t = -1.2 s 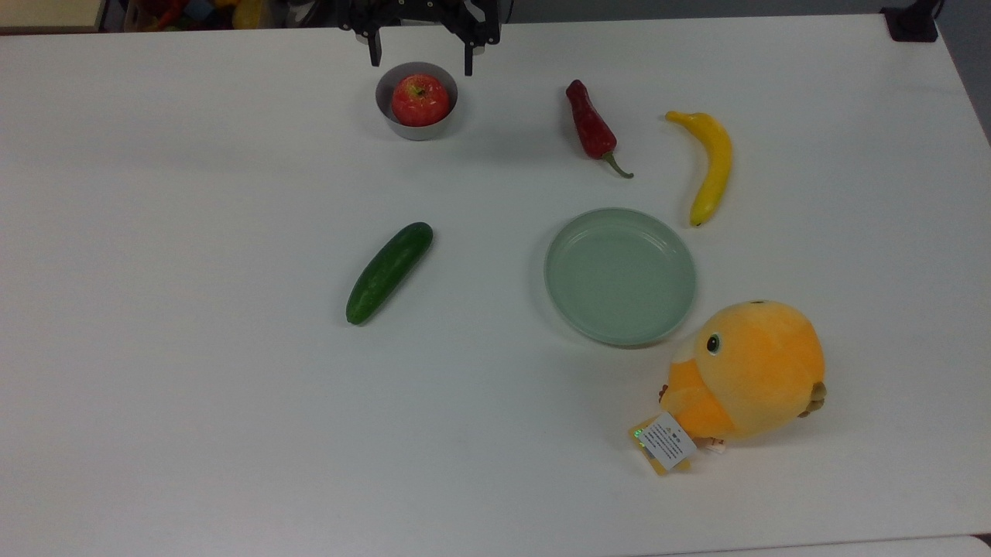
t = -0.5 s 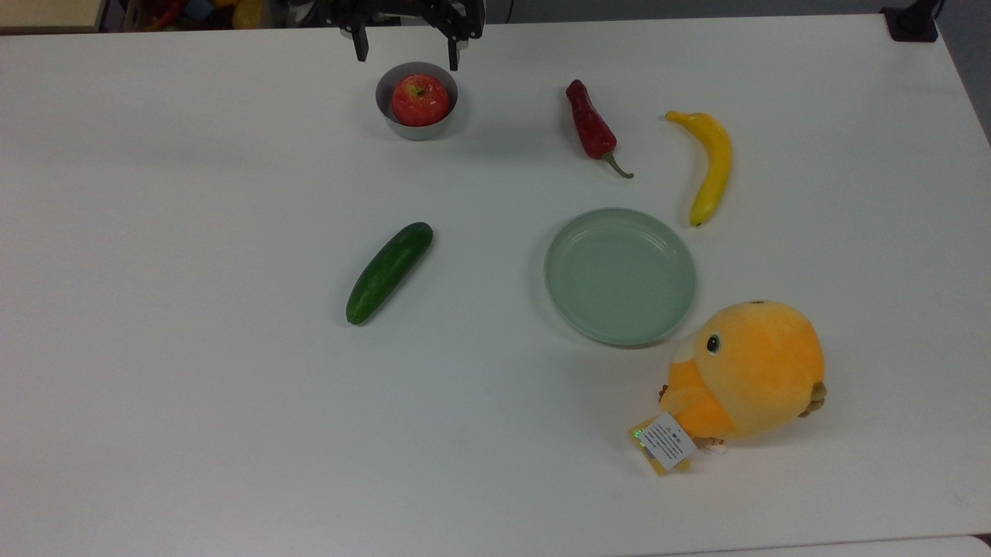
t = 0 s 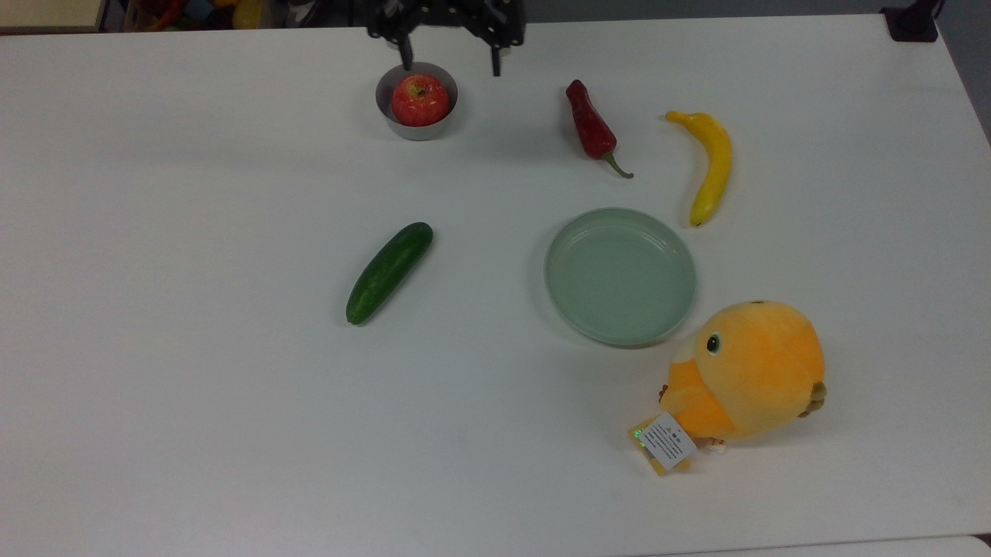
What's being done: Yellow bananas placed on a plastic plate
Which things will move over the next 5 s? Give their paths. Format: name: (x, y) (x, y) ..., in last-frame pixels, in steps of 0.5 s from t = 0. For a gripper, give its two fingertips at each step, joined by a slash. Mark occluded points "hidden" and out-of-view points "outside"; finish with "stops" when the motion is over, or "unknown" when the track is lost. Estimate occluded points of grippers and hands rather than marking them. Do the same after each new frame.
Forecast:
yellow banana: (712, 161) (712, 161) (712, 161) (712, 161) (712, 161) (712, 161) (712, 161) (713, 162) (717, 167) (714, 171) (664, 200)
gripper: (412, 64)/(492, 70) (548, 112)/(624, 121) (636, 123)/(708, 133) (666, 133)/(734, 142) (677, 146)/(743, 154) (685, 156)/(748, 163) (683, 161)/(745, 169) (705, 177)/(736, 179) (714, 181)/(733, 182) (723, 179)/(744, 180) (659, 214)/(681, 218)

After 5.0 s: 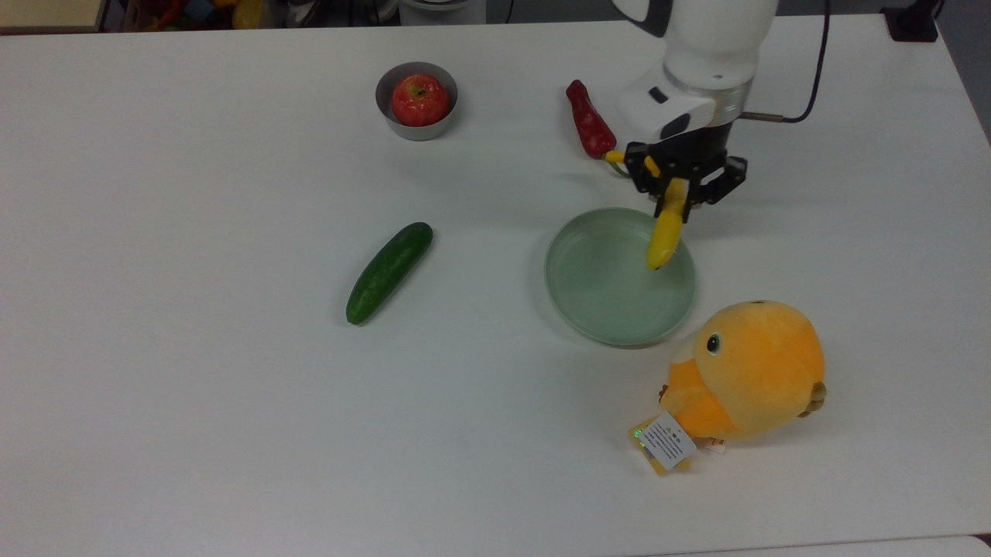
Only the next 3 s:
yellow banana: (664, 200) (626, 240) (615, 265) stops
gripper: (660, 213)/(682, 218) (623, 250)/(646, 256) (596, 255)/(662, 270) (579, 196)/(651, 207) (529, 119)/(607, 130) (471, 76)/(550, 93) (460, 55)/(541, 64)

